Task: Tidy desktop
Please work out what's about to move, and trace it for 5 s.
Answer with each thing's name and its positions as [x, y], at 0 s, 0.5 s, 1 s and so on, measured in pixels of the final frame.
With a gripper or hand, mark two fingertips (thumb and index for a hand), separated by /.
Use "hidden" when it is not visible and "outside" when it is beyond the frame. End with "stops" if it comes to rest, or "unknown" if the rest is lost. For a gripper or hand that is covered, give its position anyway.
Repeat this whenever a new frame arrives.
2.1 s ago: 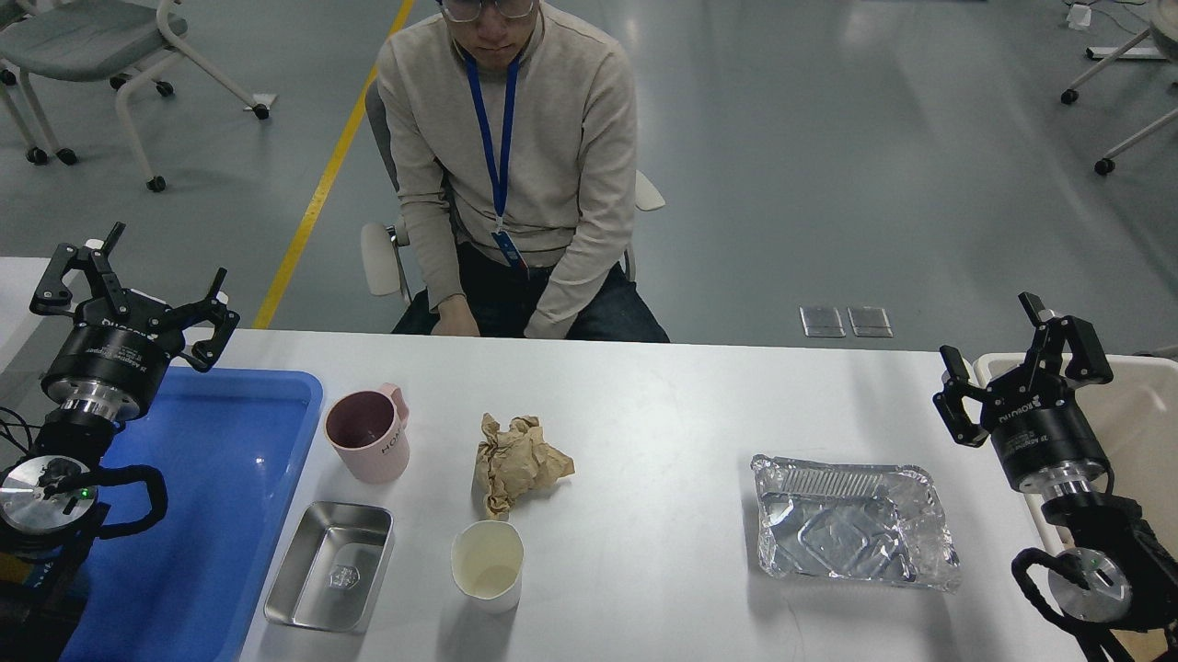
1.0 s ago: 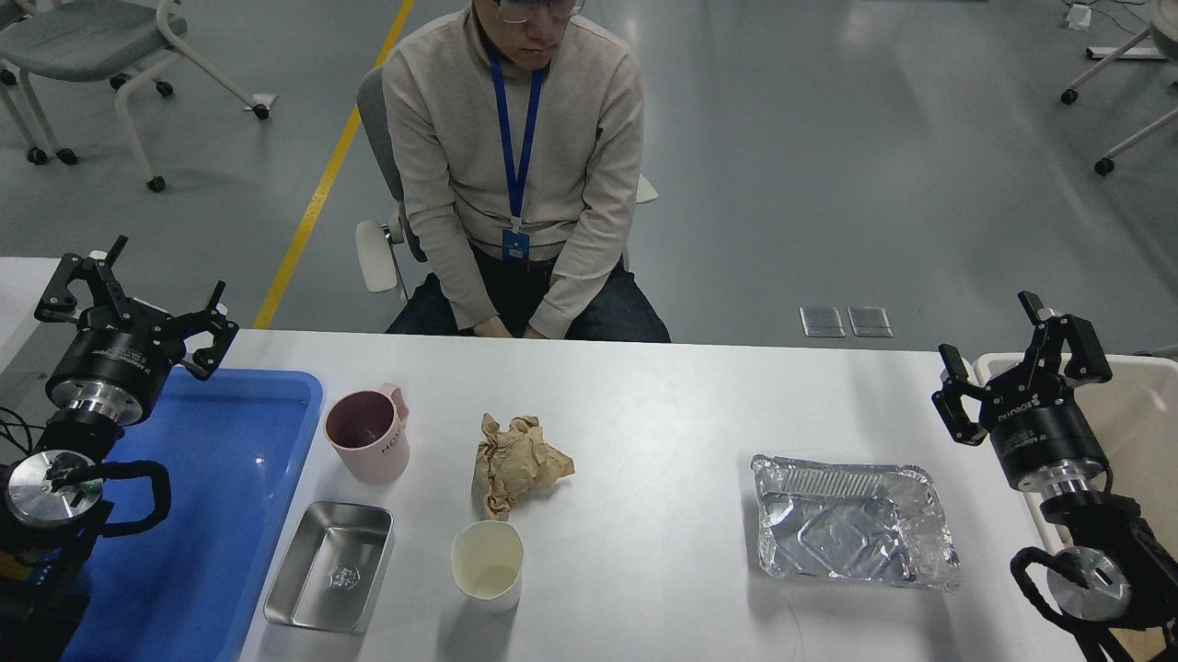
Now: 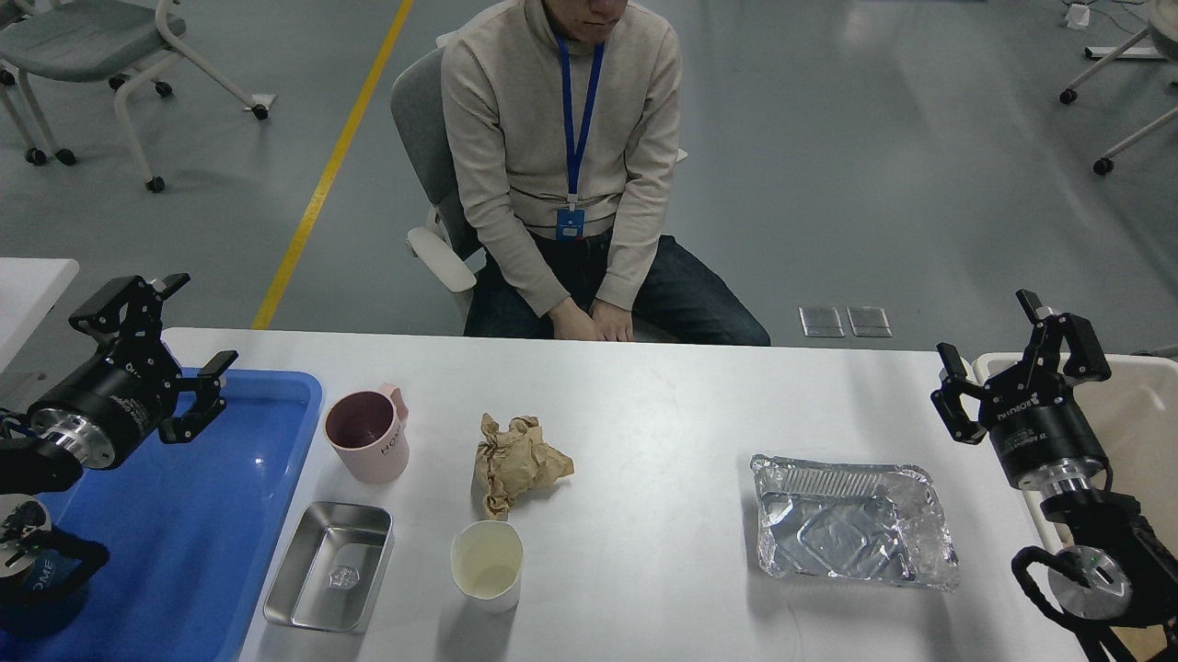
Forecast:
pink mug: [368, 434] [368, 434] [368, 434] [368, 434] [368, 434] [368, 434] [368, 435] [366, 439] [364, 443] [346, 414] [319, 383]
robot's left gripper: [185, 279]/[230, 348] [127, 295]/[140, 371] [101, 301]/[88, 376] [167, 356]/[147, 424] [274, 377]/[242, 431] [302, 382]/[265, 433] [344, 409]/[308, 453] [346, 431]/[320, 461] [322, 445]/[315, 453] [334, 422]/[334, 422] [268, 398]/[268, 398]
robot's right gripper: [1013, 286]/[941, 335] [1013, 286]/[943, 337] [1025, 286]/[956, 337] [1025, 290]/[957, 342] [1026, 294]/[957, 345] [1033, 298]/[964, 349] [1041, 306]/[971, 356] stops

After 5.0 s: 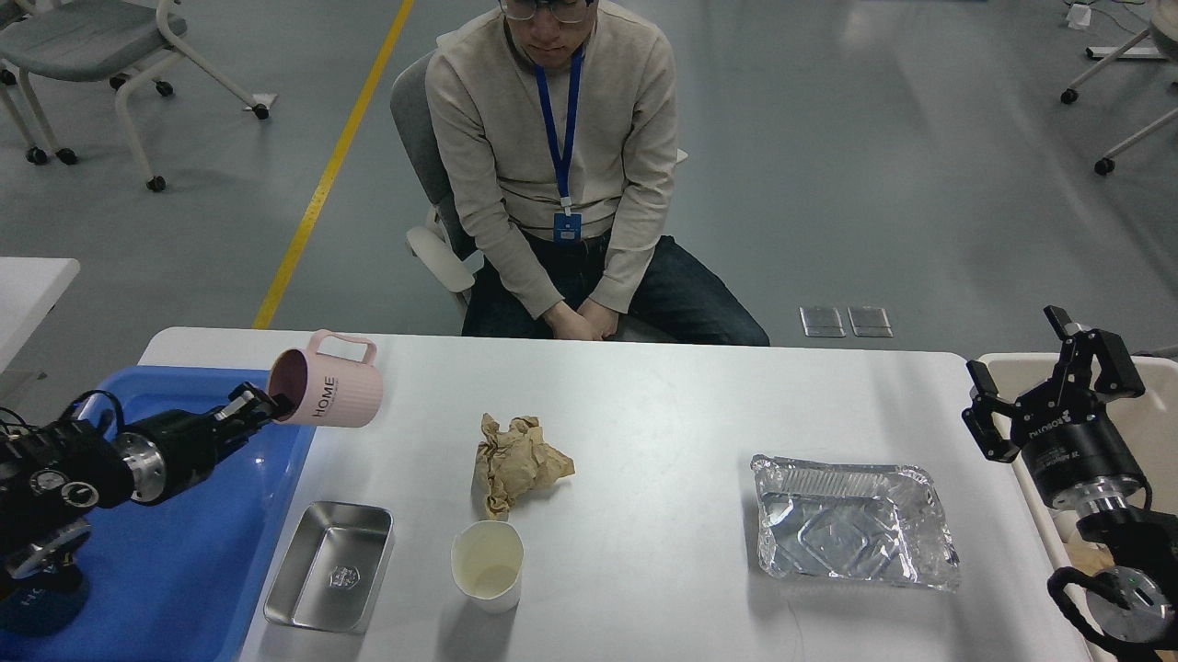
pink mug: [328, 384] [191, 376] [149, 452] [137, 547] [115, 581] [136, 582] [156, 587] stops
robot's left gripper: [276, 400]/[276, 400] [126, 374]/[126, 374] [86, 467]/[86, 467] [67, 570]/[67, 570] [53, 592]/[53, 592] [85, 584]/[61, 598] [116, 562]/[52, 602] [85, 441]/[21, 482] [174, 339]/[108, 375] [237, 315]/[184, 346] [232, 325]/[176, 357]

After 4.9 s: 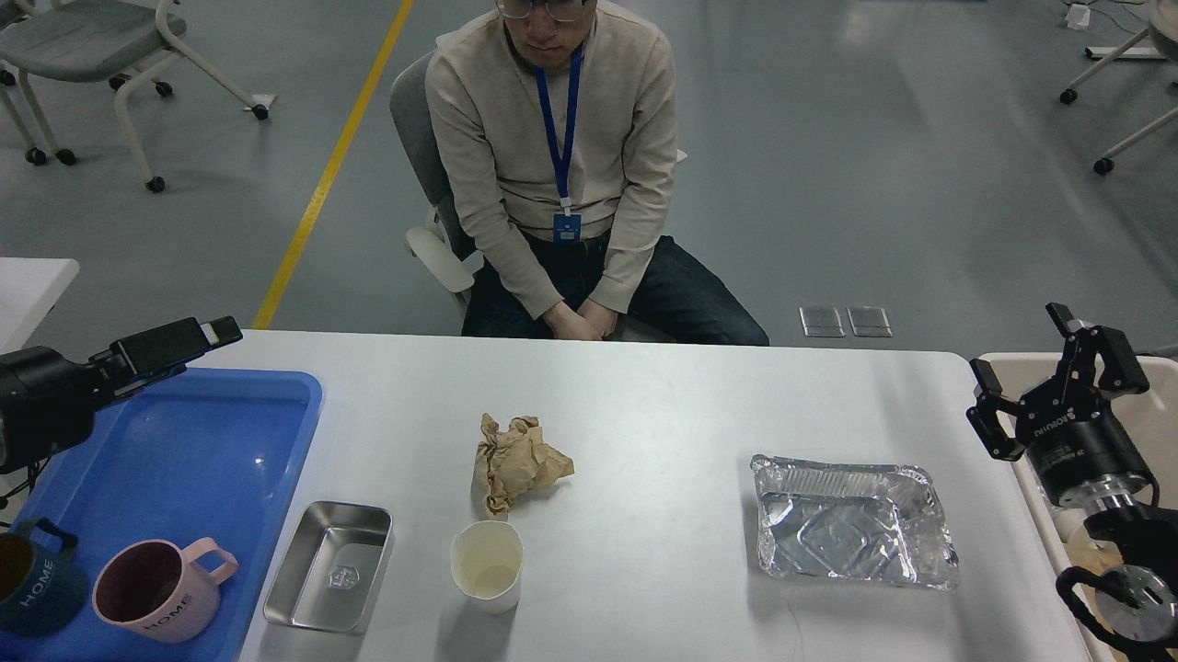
small steel tray: [329, 565] [329, 565] [329, 565] [329, 565] [329, 565] [329, 565] [329, 565] [336, 559] [343, 553] [340, 500] [270, 438]
hand on the left: [600, 329]/[596, 346] [602, 329]/[598, 346] [602, 329]/[598, 346] [602, 329]/[598, 346] [602, 329]/[598, 346] [602, 329]/[598, 346] [602, 329]/[598, 346] [598, 329]/[594, 346] [593, 329]/[590, 346] [586, 331]/[583, 346] [569, 326]/[566, 344]
hand on the right: [583, 322]/[585, 342] [585, 322]/[587, 342] [585, 322]/[587, 342] [585, 322]/[587, 342] [585, 322]/[587, 342] [585, 322]/[587, 342] [585, 322]/[587, 342] [582, 323]/[584, 343] [578, 324]/[580, 344] [572, 324]/[575, 344] [558, 320]/[560, 340]
robot's left gripper: [235, 323]/[182, 354] [268, 340]/[215, 370] [281, 449]/[228, 483] [301, 508]/[244, 541] [314, 532]/[260, 562] [312, 550]/[257, 578] [307, 564]/[260, 587] [302, 573]/[292, 578] [303, 590]/[303, 590] [305, 537]/[304, 537] [211, 470]/[210, 470]

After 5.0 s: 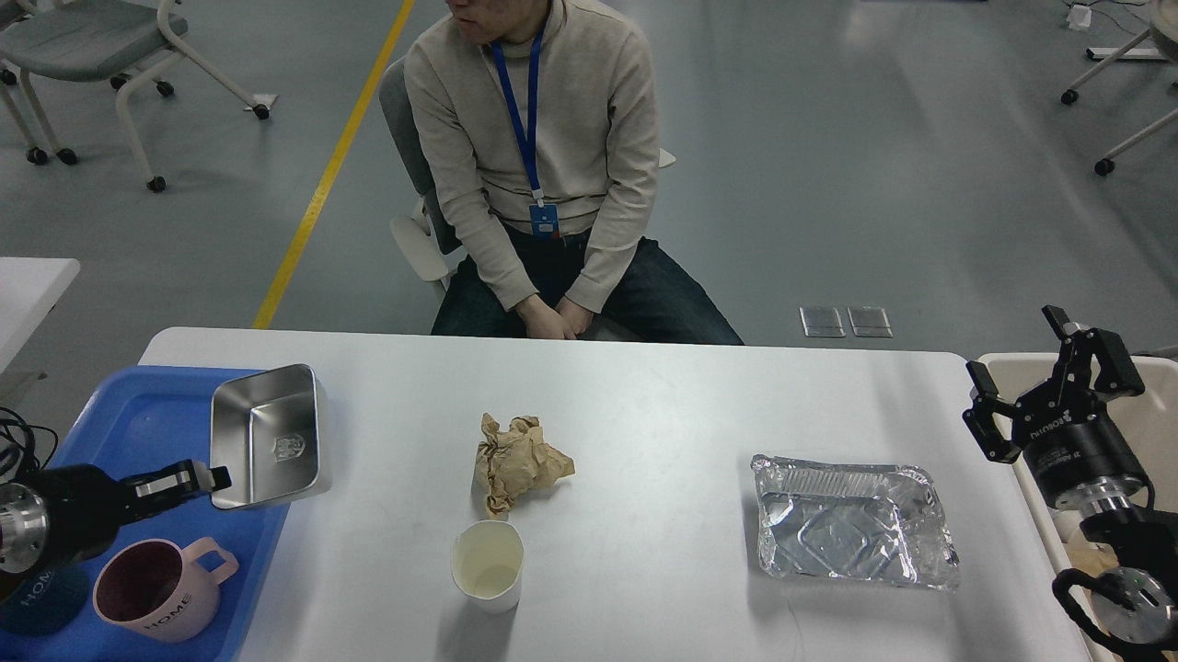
small steel tray: [267, 436] [196, 414] [157, 399] [165, 416] [189, 432] [204, 455] [213, 473] stops
hand on the left: [569, 326]/[565, 344] [498, 304]/[492, 327] [464, 287]/[459, 311] [474, 292]/[469, 316] [489, 299]/[483, 323] [503, 306]/[496, 330] [513, 311]/[506, 335] stops
hand on the right: [558, 320]/[560, 340] [486, 294]/[487, 318] [455, 278]/[453, 302] [464, 282]/[463, 306] [478, 288]/[478, 312] [491, 296]/[492, 320] [501, 302]/[503, 326] [501, 302]/[504, 327] [501, 302]/[504, 327] [495, 210]/[497, 221] [485, 41]/[484, 25]
robot's left gripper: [207, 469]/[206, 469] [146, 453]/[145, 453] [107, 436]/[105, 436] [118, 449]/[115, 450] [150, 468]/[148, 469] [173, 487]/[151, 496] [179, 446]/[119, 477] [161, 319]/[105, 356] [181, 137]/[153, 194] [197, 120]/[184, 187] [195, 112]/[217, 191]
robot's right gripper: [1040, 303]/[971, 355] [1040, 303]/[971, 354] [1041, 303]/[972, 355] [1045, 308]/[976, 359] [1047, 310]/[978, 362] [1048, 311]/[979, 362] [1046, 311]/[978, 362] [1044, 309]/[975, 361] [1048, 309]/[980, 361] [1061, 300]/[994, 354] [1096, 270]/[1040, 333]

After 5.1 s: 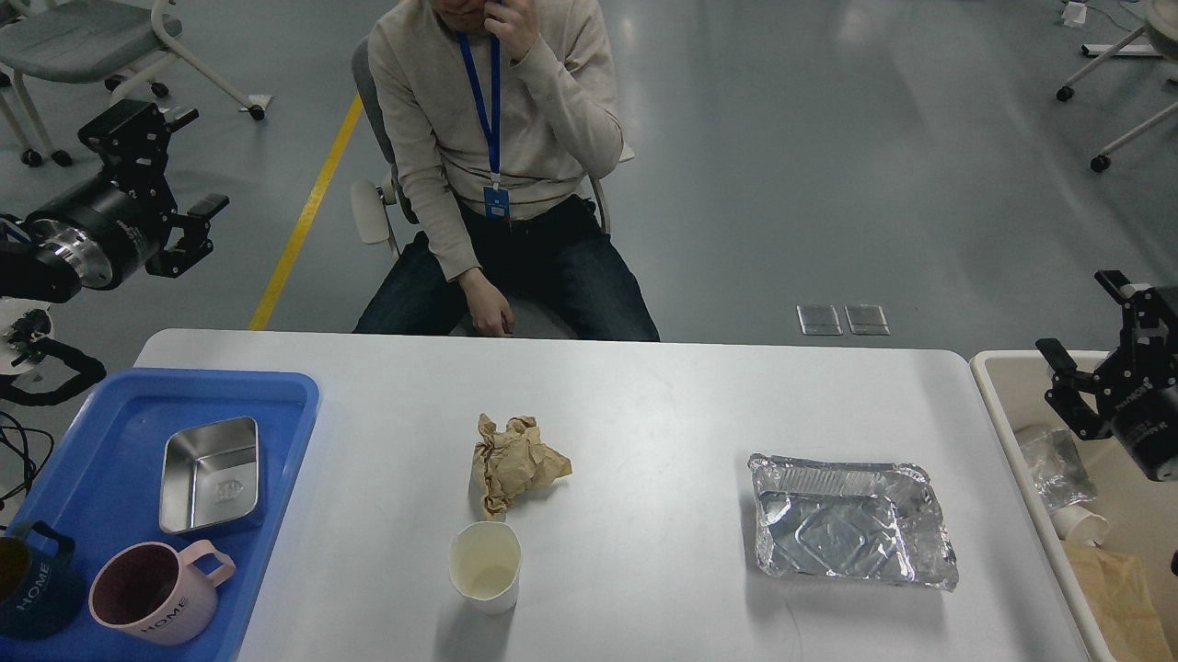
hand on the right: [484, 20]/[482, 2] [496, 20]/[492, 2] [482, 18]/[480, 1] [467, 14]/[465, 1] [479, 34]/[476, 20] [486, 276]/[487, 288] [497, 295]/[501, 314] [504, 302]/[510, 326] stops
robot's left gripper: [181, 114]/[218, 194] [182, 225]/[249, 283] [190, 316]/[265, 356] [205, 328]/[279, 366] [215, 340]/[287, 378] [215, 340]/[287, 378] [218, 342]/[290, 380] [223, 344]/[294, 384] [219, 352]/[290, 391] [218, 352]/[289, 392] [213, 361]/[284, 400]
robot's right gripper: [1092, 267]/[1041, 330] [1043, 314]/[1071, 362] [1035, 359]/[1082, 393] [1045, 398]/[1115, 406] [1097, 394]/[1176, 389] [1082, 474]/[1169, 459] [985, 472]/[1056, 483] [907, 501]/[972, 508] [895, 516]/[959, 521] [873, 537]/[929, 539] [896, 544]/[896, 544]

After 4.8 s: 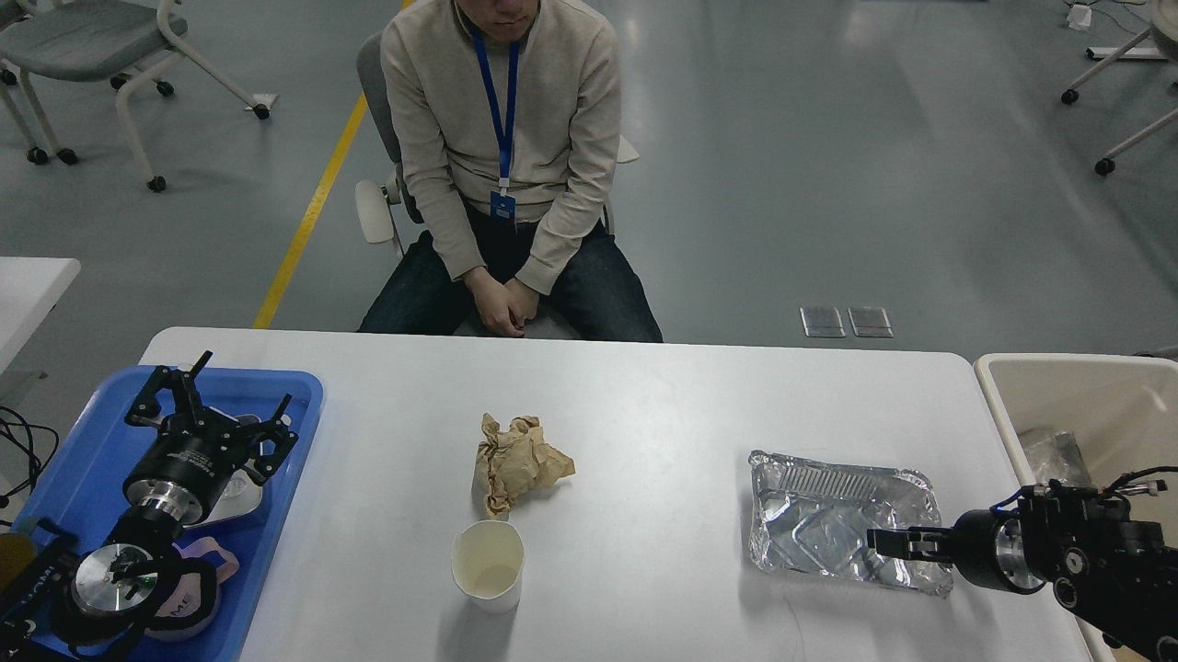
aluminium foil tray: [847, 522] [837, 524] [854, 509] [884, 479] [935, 452] [817, 434] [779, 433] [740, 433] [722, 430] stops
robot's left gripper: [215, 359]/[286, 398] [213, 362]/[284, 401] [209, 358]/[280, 397] [218, 355]/[288, 395] [216, 357]/[286, 397] [213, 356]/[282, 397] [231, 354]/[299, 396] [229, 348]/[291, 396] [201, 308]/[241, 371] [184, 320]/[184, 392] [124, 361]/[79, 426]
robot's right gripper: [885, 541]/[885, 541] [890, 532]/[890, 532] [894, 520]/[894, 520] [937, 478]/[937, 478] [989, 451]/[989, 451] [873, 434]/[873, 434] [798, 428]/[798, 428] [774, 431]/[774, 431] stops

